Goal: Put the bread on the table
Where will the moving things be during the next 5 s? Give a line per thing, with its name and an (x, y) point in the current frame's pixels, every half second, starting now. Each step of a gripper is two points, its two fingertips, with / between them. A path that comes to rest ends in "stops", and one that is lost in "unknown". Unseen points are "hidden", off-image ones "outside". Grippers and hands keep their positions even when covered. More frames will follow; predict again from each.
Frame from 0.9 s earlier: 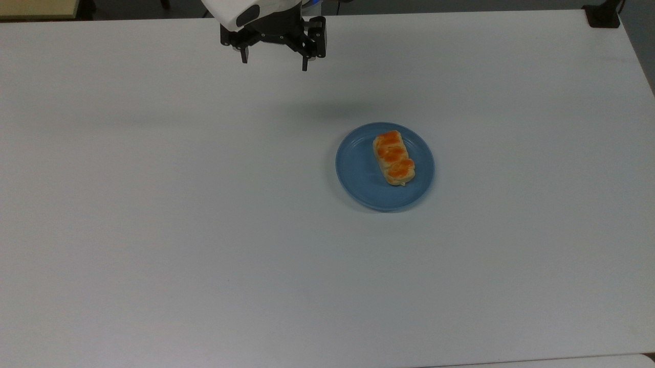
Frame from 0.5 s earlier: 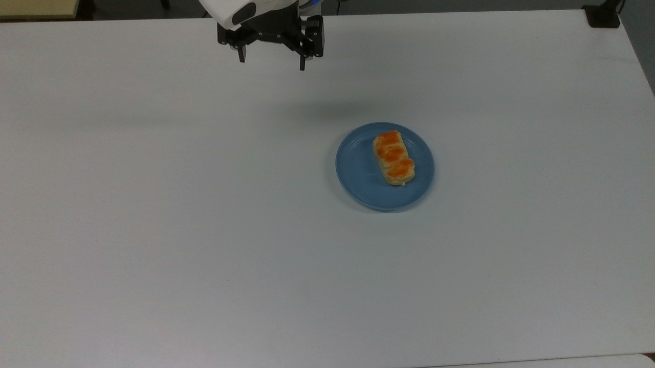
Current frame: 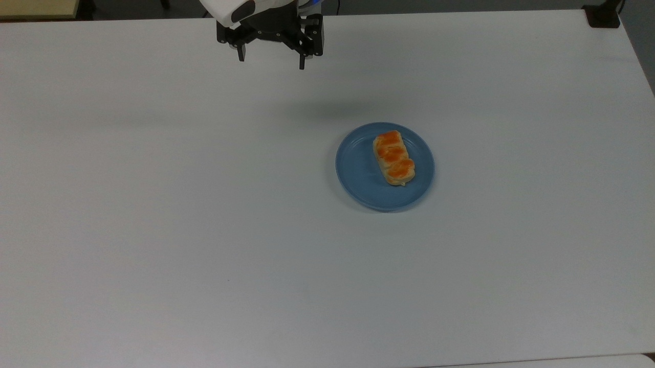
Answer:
golden bread roll: (394, 157) (394, 157) (394, 157) (394, 157) (393, 158) (385, 129) (376, 63) (367, 30) (372, 73) (375, 87) (376, 87)
gripper: (246, 58)/(300, 66) (298, 67)/(352, 69) (364, 113)/(412, 113) (370, 149)/(413, 148) (378, 159)/(410, 159) (378, 144)/(398, 144) (356, 48)/(379, 47) (354, 26)/(376, 25) (366, 83)/(385, 82) (359, 87)/(395, 89) (345, 51)/(393, 58)

